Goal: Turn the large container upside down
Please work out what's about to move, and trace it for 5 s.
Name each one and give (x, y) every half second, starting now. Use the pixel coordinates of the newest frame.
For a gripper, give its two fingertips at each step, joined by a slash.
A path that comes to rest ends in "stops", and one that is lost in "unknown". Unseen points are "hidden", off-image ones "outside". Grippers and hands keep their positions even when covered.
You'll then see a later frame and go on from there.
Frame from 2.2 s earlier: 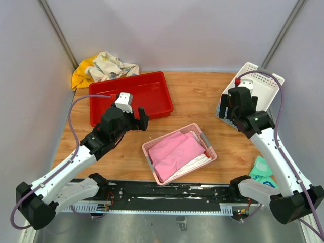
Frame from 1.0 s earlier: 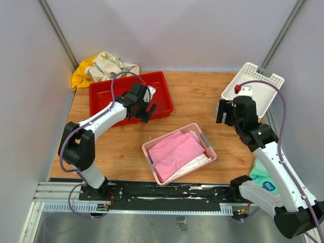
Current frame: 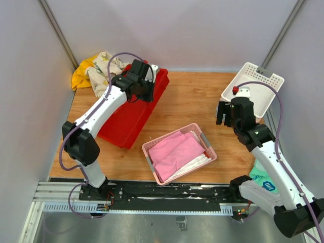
large red tub: (131, 106) (142, 93) (149, 93) (135, 108) (128, 118) (120, 120) (121, 125) (121, 125) (121, 126) (106, 139) (101, 143)
pink basket with folded towels: (179, 154) (179, 154) (179, 155) (181, 160) (183, 162) stops
robot's left gripper: (151, 99)/(152, 100) (152, 78)/(153, 78) (144, 69)/(144, 68) (116, 88)/(115, 86) (109, 111)/(107, 100) (85, 114)/(94, 101) (109, 86)/(127, 81) (149, 89)/(164, 92) (144, 83)/(158, 87) (126, 102)/(141, 107) (135, 90)/(153, 91)
robot's right gripper: (220, 115)/(238, 115) (220, 116)/(237, 117) (220, 116)/(237, 117) (219, 117)/(237, 118) (217, 119)/(234, 119) (216, 118)/(232, 119) (215, 118)/(231, 119) (216, 120)/(232, 121) (215, 121)/(231, 122) (217, 119)/(234, 120) (224, 87)/(241, 91)

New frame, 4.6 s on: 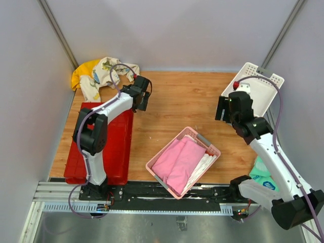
large red tub: (101, 143) (101, 143) (101, 143) (101, 143) (101, 143) (101, 143) (101, 143) (101, 143) (101, 143) (101, 143) (89, 143)
white perforated basket: (253, 91) (253, 91) (255, 81) (257, 70) (208, 72) (150, 81) (152, 92) (163, 95) (169, 99) (161, 98) (140, 96)
robot's left gripper: (123, 103)/(139, 107) (143, 92)/(160, 93) (146, 110)/(162, 111) (147, 109)/(163, 110) (115, 102)/(131, 95) (110, 103)/(125, 94) (114, 105)/(129, 97) (121, 106)/(135, 99) (168, 95)/(184, 96) (192, 97)/(206, 100) (164, 103)/(178, 104)
robot's right gripper: (220, 112)/(237, 114) (225, 84)/(239, 87) (229, 88)/(230, 89) (241, 74)/(242, 74) (190, 66)/(190, 66) (151, 82)/(151, 82) (163, 86)/(163, 89) (180, 87)/(190, 93) (217, 85)/(231, 89) (231, 96)/(245, 102) (224, 96)/(236, 101)

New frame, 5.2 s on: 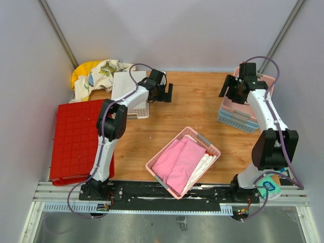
empty pink basket: (247, 97) (247, 97) (247, 89) (222, 67) (170, 71) (167, 88) (181, 88) (186, 93) stops
blue perforated basket: (242, 104) (242, 104) (242, 100) (229, 99) (229, 99) (229, 99) (229, 99) (229, 99) (230, 99) (239, 100) (239, 100)
blue perforated basket: (241, 107) (241, 107) (240, 105) (228, 103) (228, 103) (228, 103) (228, 103) (228, 103) (229, 103) (238, 103) (238, 103)
robot's left gripper: (157, 100)/(171, 101) (153, 101)/(167, 103) (154, 92)/(169, 93) (155, 87)/(170, 86) (135, 87)/(150, 82) (137, 91)/(152, 86) (143, 92)/(158, 87) (159, 92)/(174, 90) (173, 104)/(188, 105) (189, 99)/(204, 102) (182, 99)/(198, 101)
robot's right gripper: (220, 96)/(232, 101) (225, 94)/(229, 95) (233, 87)/(233, 87) (215, 69)/(215, 70) (171, 72)/(171, 72) (174, 83)/(174, 83) (195, 83)/(200, 90) (206, 84)/(217, 87) (209, 94)/(217, 96) (221, 100)/(227, 101) (215, 86)/(229, 89)

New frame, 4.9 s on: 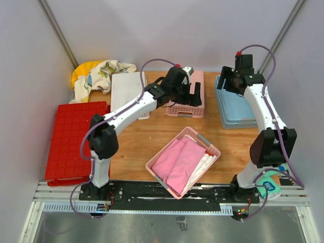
empty pink basket: (186, 94) (186, 94) (173, 88) (170, 86) stops
blue perforated basket: (239, 100) (239, 100) (241, 100) (239, 100) (242, 99) (245, 96) (248, 78) (214, 71) (197, 74) (210, 85) (213, 93)
blue perforated basket: (238, 103) (238, 103) (239, 103) (238, 103) (240, 103) (239, 106) (233, 109) stops
robot's left gripper: (185, 100)/(201, 103) (153, 84)/(170, 83) (153, 92)/(170, 91) (157, 95)/(173, 95) (162, 97)/(177, 97) (171, 105)/(186, 106) (173, 103)/(188, 104) (167, 99)/(183, 98) (165, 97)/(181, 97) (166, 98)/(182, 98) (172, 101)/(187, 101)
robot's right gripper: (218, 88)/(231, 91) (196, 96)/(207, 98) (174, 88)/(183, 91) (199, 80)/(212, 81) (222, 98)/(225, 98) (231, 93)/(232, 93) (242, 75)/(243, 75) (215, 68)/(215, 68) (203, 64)/(204, 64) (224, 77)/(225, 79) (239, 91)/(247, 100)

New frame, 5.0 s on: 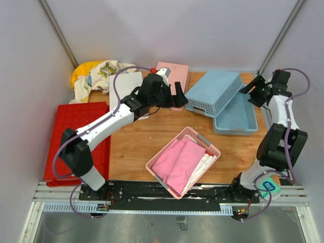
blue perforated basket: (214, 94) (214, 94) (214, 94) (214, 93) (215, 91) (216, 88) (220, 96) (214, 96) (211, 87) stops
blue perforated basket: (234, 109) (234, 109) (234, 109) (236, 109) (240, 114) (248, 126) (253, 110) (235, 107) (235, 84) (232, 96) (239, 105)
robot's left gripper: (172, 101)/(188, 101) (180, 102)/(195, 103) (179, 106)/(194, 107) (197, 116)/(209, 116) (211, 116)/(221, 113) (216, 113)/(226, 110) (214, 114)/(224, 111) (203, 101)/(213, 99) (200, 99)/(210, 98) (199, 99)/(209, 99) (202, 100)/(212, 99)
robot's right gripper: (240, 91)/(248, 99) (226, 98)/(238, 102) (213, 121)/(222, 121) (217, 125)/(217, 125) (223, 126)/(223, 126) (233, 135)/(233, 135) (237, 120)/(238, 120) (229, 109)/(230, 110) (230, 88)/(230, 88) (233, 98)/(233, 99) (241, 115)/(241, 116)

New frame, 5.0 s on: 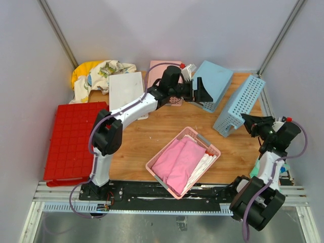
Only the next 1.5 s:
blue perforated basket: (239, 105) (248, 109) (250, 120) (250, 120)
robot's left gripper: (202, 100)/(213, 100) (205, 105)/(216, 105) (205, 106)/(216, 107) (193, 98)/(206, 101)
robot's right gripper: (242, 115)/(241, 117) (250, 123)/(250, 131) (244, 139)/(246, 149) (240, 115)/(248, 125)

